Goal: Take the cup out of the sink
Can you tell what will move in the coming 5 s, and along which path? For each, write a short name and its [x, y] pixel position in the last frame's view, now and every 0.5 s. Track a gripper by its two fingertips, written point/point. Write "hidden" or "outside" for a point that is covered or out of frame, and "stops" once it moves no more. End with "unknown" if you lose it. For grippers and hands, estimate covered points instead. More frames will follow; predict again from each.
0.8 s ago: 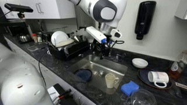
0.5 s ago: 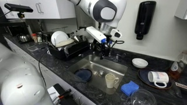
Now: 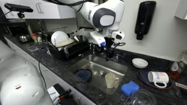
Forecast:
gripper: [107, 60]/[102, 53] [112, 70]/[109, 63] [114, 74]/[113, 67] [114, 74]/[113, 67] [115, 75]/[114, 68] [117, 77]/[117, 70] [118, 80]/[118, 73] [119, 82]/[118, 75] [119, 82]/[118, 78] [118, 81]/[118, 80] [118, 81]/[118, 80]

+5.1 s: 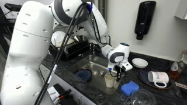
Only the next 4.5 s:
cream mug: [110, 80] [111, 79] [112, 77] [116, 72] [121, 68] [129, 68] [135, 69] stops
gripper: [118, 81]/[118, 80] [118, 79]/[118, 77] [119, 75]/[119, 74] [119, 71]/[120, 70] [126, 65]/[126, 64] [136, 69]/[137, 68] [143, 71]/[145, 70] [142, 70]/[146, 68] [144, 72]/[149, 69] [148, 70]/[152, 66]

